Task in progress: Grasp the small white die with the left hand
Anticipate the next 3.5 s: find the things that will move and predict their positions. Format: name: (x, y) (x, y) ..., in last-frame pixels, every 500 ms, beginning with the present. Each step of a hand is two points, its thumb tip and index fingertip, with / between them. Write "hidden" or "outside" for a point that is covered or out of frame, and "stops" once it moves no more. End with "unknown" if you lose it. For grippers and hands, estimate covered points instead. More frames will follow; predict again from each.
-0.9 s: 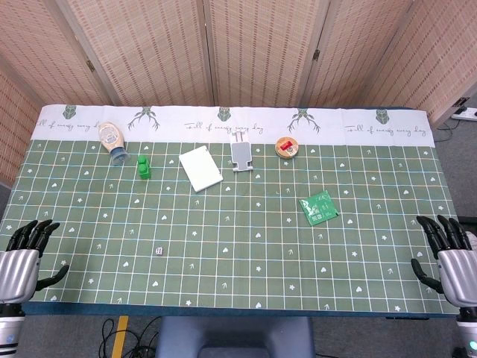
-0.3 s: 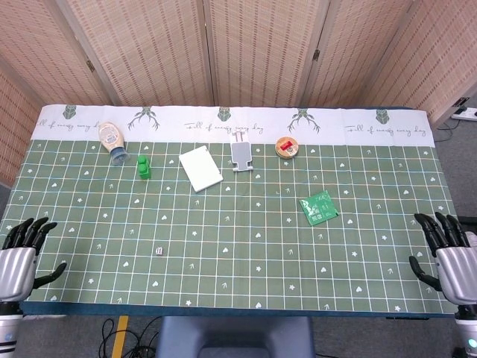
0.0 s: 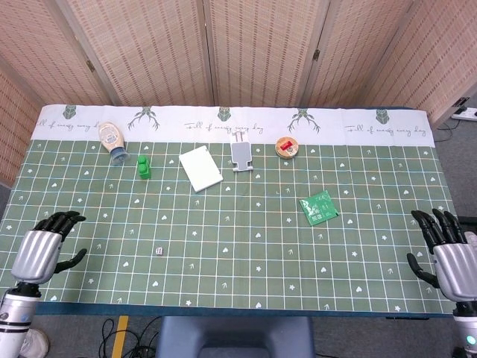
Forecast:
small white die: (159, 251) (159, 251) (159, 251) (159, 251) (159, 251) (159, 250) (162, 237) (167, 220)
left hand: (85, 250)/(85, 219) (128, 249)/(134, 229) (143, 257)/(148, 239) (152, 255)/(154, 242) (157, 255)/(158, 245) (158, 254)/(159, 245) (156, 240)/(158, 225) (152, 221)/(157, 197)

